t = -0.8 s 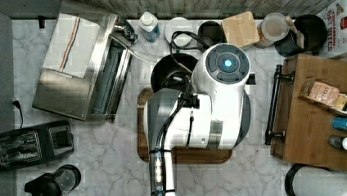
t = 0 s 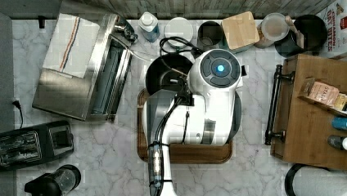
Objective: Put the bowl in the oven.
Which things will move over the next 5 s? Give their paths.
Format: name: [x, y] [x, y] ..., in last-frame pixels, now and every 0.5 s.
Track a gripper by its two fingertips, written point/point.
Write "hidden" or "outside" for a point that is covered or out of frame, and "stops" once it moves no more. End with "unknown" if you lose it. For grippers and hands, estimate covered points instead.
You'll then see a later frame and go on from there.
black bowl: [170, 76] [149, 91] [127, 94] [118, 86] [109, 80] [101, 76] [99, 74] [97, 72] [95, 69] stops
gripper: [196, 94]/[191, 91] [175, 102]/[170, 100] [154, 102]/[149, 101] [141, 90]/[136, 89] [129, 79]/[124, 78] [115, 78]/[111, 77] [116, 79]/[109, 77] [127, 89]/[109, 78] [140, 91]/[121, 77] [139, 86]/[121, 72] [140, 86]/[122, 72]

